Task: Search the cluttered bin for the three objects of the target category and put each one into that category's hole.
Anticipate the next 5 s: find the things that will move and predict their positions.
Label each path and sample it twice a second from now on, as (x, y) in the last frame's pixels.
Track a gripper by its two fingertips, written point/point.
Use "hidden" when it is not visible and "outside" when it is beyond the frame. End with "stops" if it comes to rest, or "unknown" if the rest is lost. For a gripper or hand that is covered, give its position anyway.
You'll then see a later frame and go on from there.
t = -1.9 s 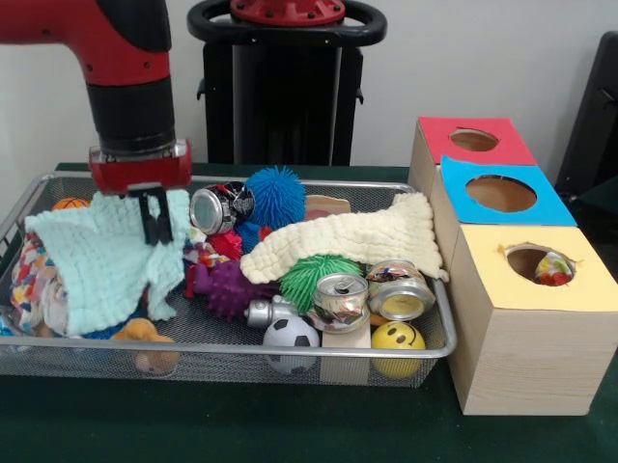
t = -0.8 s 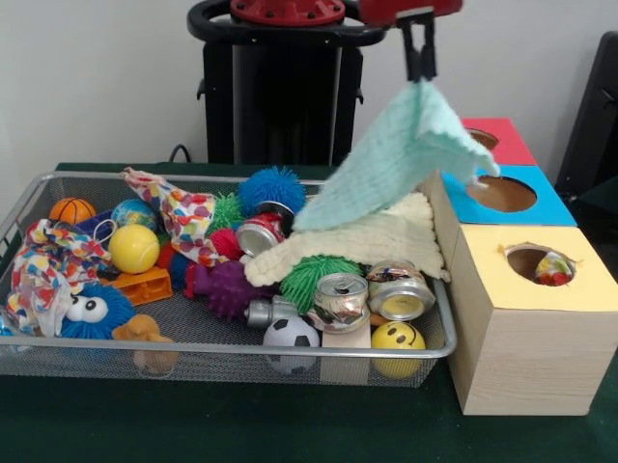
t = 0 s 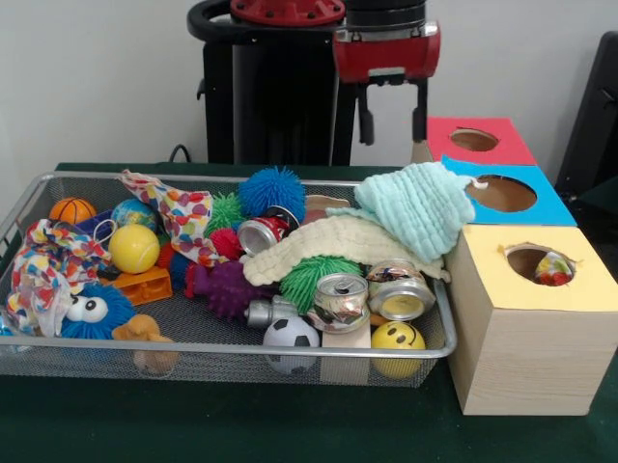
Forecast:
colorful polka-dot cloth: (180, 215) (180, 215) (180, 215) (180, 215) (180, 215) (180, 215) (180, 215) (182, 217) (188, 218) (192, 220) (195, 222)
gripper: (407, 140)/(369, 142) (362, 144)/(324, 144) (319, 148)/(281, 147) (228, 179)/(190, 174) (199, 207)/(160, 202) (228, 210)/(191, 207) (196, 200)/(161, 196) (191, 207)/(157, 203) (223, 224)/(191, 223) (206, 229)/(205, 229) (205, 232)/(205, 232)

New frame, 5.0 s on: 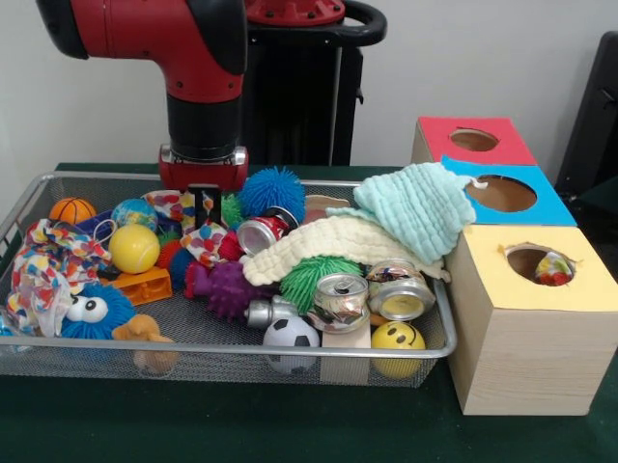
colorful polka-dot cloth: (195, 222) (205, 195) (237, 174) (325, 164) (405, 145) (441, 132) (462, 142) (471, 155) (495, 179) (509, 194) (502, 204)
gripper: (205, 232)/(205, 232) (210, 189)/(210, 189) (230, 159)/(230, 159) (328, 153)/(328, 153) (411, 128)/(411, 128) (442, 116)/(442, 116) (465, 123)/(465, 123) (474, 142)/(474, 142) (508, 166)/(508, 166) (519, 176)/(519, 176) (504, 186)/(504, 186)

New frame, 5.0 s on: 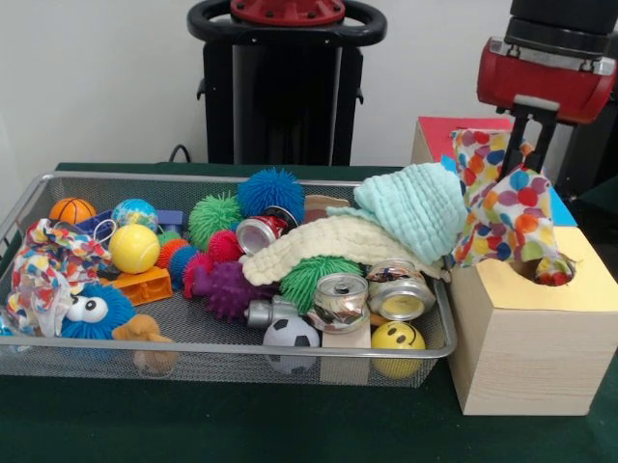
colorful polka-dot cloth: (503, 203) (496, 216) (505, 229) (524, 230) (530, 238) (519, 244) (517, 267) (516, 270) (502, 257) (507, 249) (518, 249)
gripper: (512, 183)/(512, 183) (497, 200)/(497, 200) (504, 215)/(504, 215) (534, 211)/(534, 211) (548, 222)/(548, 222) (538, 248)/(538, 248) (539, 278)/(539, 278) (536, 283)/(536, 283) (519, 275)/(519, 275) (516, 269)/(516, 269) (523, 273)/(523, 273)

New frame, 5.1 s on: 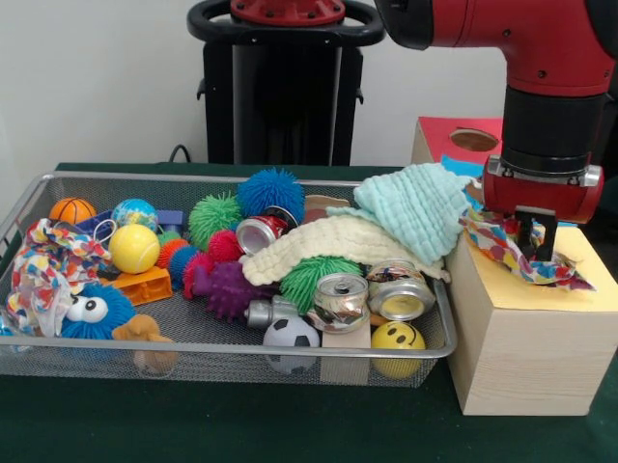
colorful polka-dot cloth: (519, 250) (524, 251) (528, 255) (530, 263) (532, 265) (534, 265) (534, 264) (532, 262) (527, 259) (526, 249) (527, 241)
gripper: (522, 275)/(522, 275) (526, 281)/(526, 281) (524, 303)/(524, 303) (529, 318)/(529, 318) (537, 319)/(522, 317) (545, 320)/(513, 315) (545, 320)/(513, 315) (541, 316)/(509, 311) (541, 297)/(508, 292) (546, 263)/(509, 257) (544, 257)/(507, 251)

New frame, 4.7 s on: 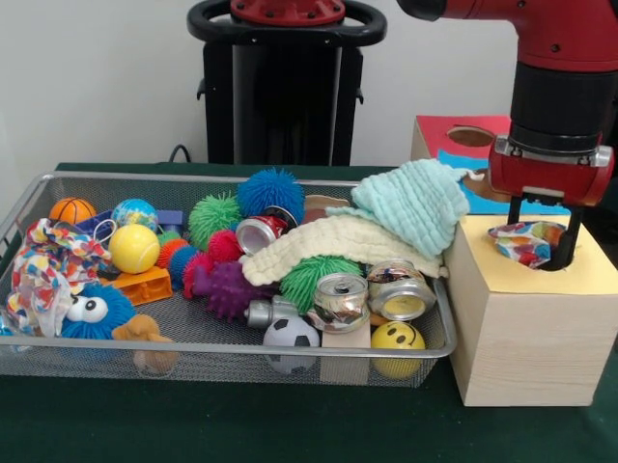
colorful polka-dot cloth: (527, 242) (526, 240) (528, 242) (536, 257) stops
gripper: (546, 263)/(509, 257) (544, 257)/(507, 250) (544, 257)/(507, 250) (522, 241)/(519, 241) (491, 199)/(491, 199) (444, 172)/(444, 172) (278, 170)/(278, 170) (156, 198)/(156, 198) (169, 211)/(169, 211) (174, 200)/(174, 200) (118, 170)/(118, 170)

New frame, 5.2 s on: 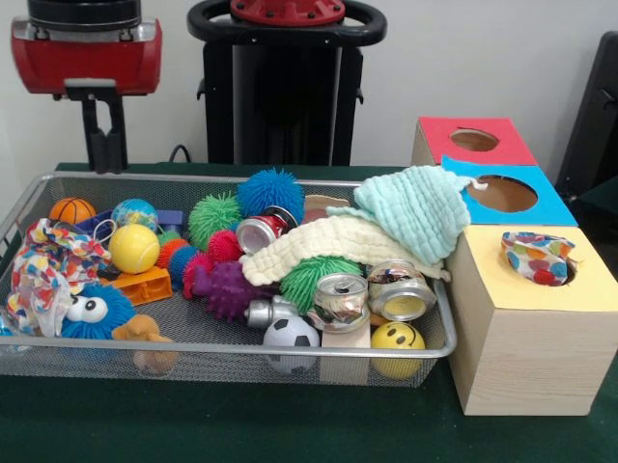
gripper: (102, 171)/(102, 171) (65, 176)/(65, 176) (29, 190)/(29, 190) (38, 198)/outside (41, 201)/outside (60, 224)/(8, 225) (84, 236)/(35, 239) (84, 246)/(37, 249) (75, 247)/(28, 249) (67, 254)/(21, 256) (66, 277)/(21, 280)

